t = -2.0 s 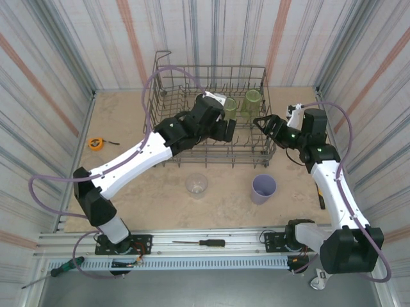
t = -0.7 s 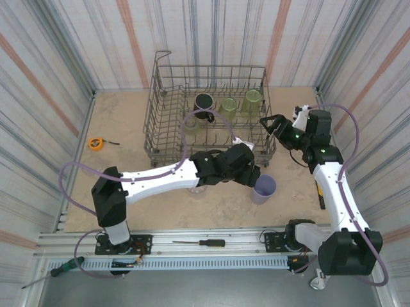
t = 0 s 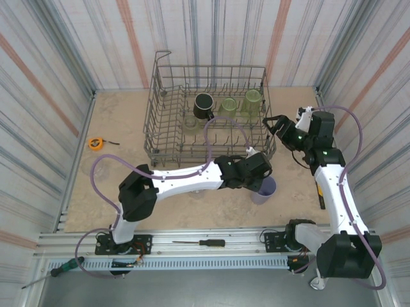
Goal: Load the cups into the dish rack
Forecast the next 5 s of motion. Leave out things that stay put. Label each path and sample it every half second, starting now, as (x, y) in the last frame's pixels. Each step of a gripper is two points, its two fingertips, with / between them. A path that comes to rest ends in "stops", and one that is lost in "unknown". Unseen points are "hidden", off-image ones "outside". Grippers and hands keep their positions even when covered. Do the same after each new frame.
lavender plastic cup: (263, 189) (262, 184) (261, 184) (259, 184) (260, 180) (261, 175) (263, 167) (263, 154) (256, 139) (245, 126) (226, 114)
robot's left gripper: (248, 177)/(259, 181) (252, 179)/(253, 179) (251, 179)/(252, 179) (250, 178)/(251, 178) (249, 174)/(250, 174) (250, 171)/(251, 171) (252, 163)/(253, 164) (250, 150)/(251, 150) (244, 133)/(245, 134) (230, 122)/(231, 122) (207, 113)/(208, 113)

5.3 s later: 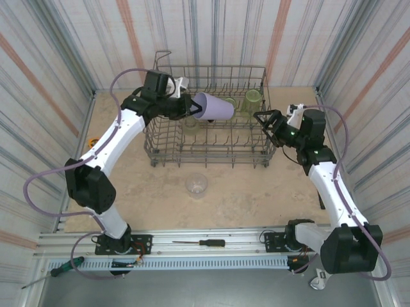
lavender plastic cup: (213, 107) (212, 103) (209, 105) (209, 103) (207, 102) (204, 102) (206, 103) (212, 105) (220, 108) (226, 115) (225, 117)
robot's left gripper: (200, 110)/(201, 109) (200, 107)/(200, 107) (197, 109)/(197, 109) (199, 107)/(199, 106) (199, 105)/(199, 105) (197, 108)/(198, 105) (189, 108)/(192, 100) (173, 100)/(182, 93) (162, 103)/(176, 98) (154, 106)/(171, 99) (154, 106)/(171, 100)
robot's right gripper: (255, 115)/(263, 128) (241, 112)/(248, 124) (228, 105)/(235, 115) (214, 98)/(220, 108) (212, 96)/(216, 104) (212, 96)/(215, 103) (217, 96)/(221, 103) (221, 101)/(227, 108) (226, 101)/(237, 106) (230, 108)/(245, 112) (225, 107)/(241, 108)

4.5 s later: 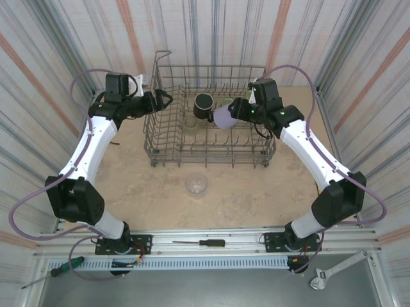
lavender plastic cup: (226, 116) (225, 117) (224, 119) (224, 120) (221, 124) stops
robot's left gripper: (154, 106)/(171, 99) (154, 106)/(171, 100) (154, 106)/(171, 100) (153, 106)/(170, 100) (153, 106)/(170, 99) (153, 106)/(170, 99) (153, 106)/(170, 99) (153, 107)/(170, 99) (148, 105)/(166, 98) (142, 105)/(165, 101) (158, 127)/(183, 129)
robot's right gripper: (230, 108)/(245, 111) (225, 108)/(241, 108) (219, 108)/(235, 107) (218, 112)/(234, 110) (216, 115)/(231, 113) (212, 119)/(228, 116) (211, 119)/(229, 116) (210, 116)/(232, 114) (215, 123)/(238, 122) (228, 128)/(250, 131) (236, 129)/(256, 132)

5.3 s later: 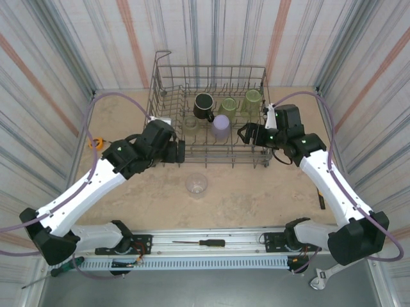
clear plastic cup: (197, 185) (197, 185) (197, 185) (197, 185) (197, 185) (196, 185) (195, 185) (194, 185) (194, 180) (197, 170) (199, 157)
robot's left gripper: (157, 145)/(183, 147) (167, 160)/(192, 162) (170, 172)/(193, 174) (176, 176)/(195, 178) (180, 183)/(194, 184) (186, 185)/(189, 186) (187, 185)/(188, 185) (183, 186)/(184, 186) (184, 176)/(185, 176) (186, 169)/(187, 169) (190, 155)/(192, 155)

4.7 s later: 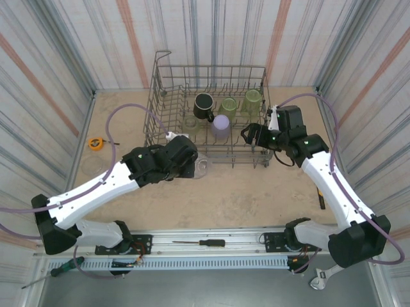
clear plastic cup: (198, 166) (201, 150) (198, 140) (194, 126) (198, 119) (203, 112) (207, 107) (208, 104) stops
robot's left gripper: (188, 164)/(189, 164) (188, 150)/(190, 150) (185, 140)/(186, 140) (182, 128)/(183, 127) (185, 119)/(186, 119) (195, 117)/(196, 116) (198, 113)/(199, 112) (201, 112)/(201, 111) stops
robot's right gripper: (242, 133)/(262, 138) (242, 133)/(262, 139) (241, 132)/(261, 138) (238, 127)/(257, 133) (232, 123)/(250, 130) (227, 114)/(241, 121) (224, 112)/(235, 119) (221, 105)/(230, 115) (218, 101)/(224, 113) (215, 95)/(220, 107) (212, 96)/(215, 107)

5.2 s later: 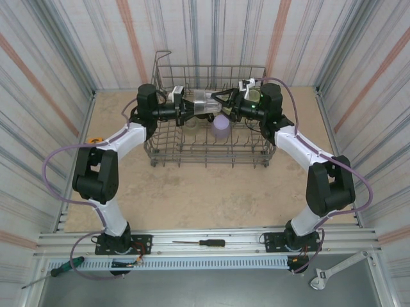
clear plastic cup: (207, 102) (206, 101) (205, 100) (205, 100) (206, 100) (206, 100) (206, 99) (206, 99) (207, 102) (199, 110) (189, 120)
robot's left gripper: (203, 110)/(204, 109) (203, 106)/(203, 106) (204, 111)/(204, 106) (201, 108)/(201, 107) (201, 108)/(201, 107) (201, 107)/(201, 106) (202, 108)/(202, 107) (202, 107)/(202, 106) (197, 113)/(198, 107) (183, 107)/(185, 100) (147, 98)/(150, 85)
robot's right gripper: (212, 96)/(215, 106) (212, 93)/(214, 102) (213, 94)/(214, 102) (214, 96)/(216, 104) (210, 97)/(213, 107) (207, 98)/(209, 107) (207, 96)/(209, 105) (208, 94)/(209, 103) (210, 97)/(213, 104) (205, 105)/(211, 110) (191, 116)/(201, 117)

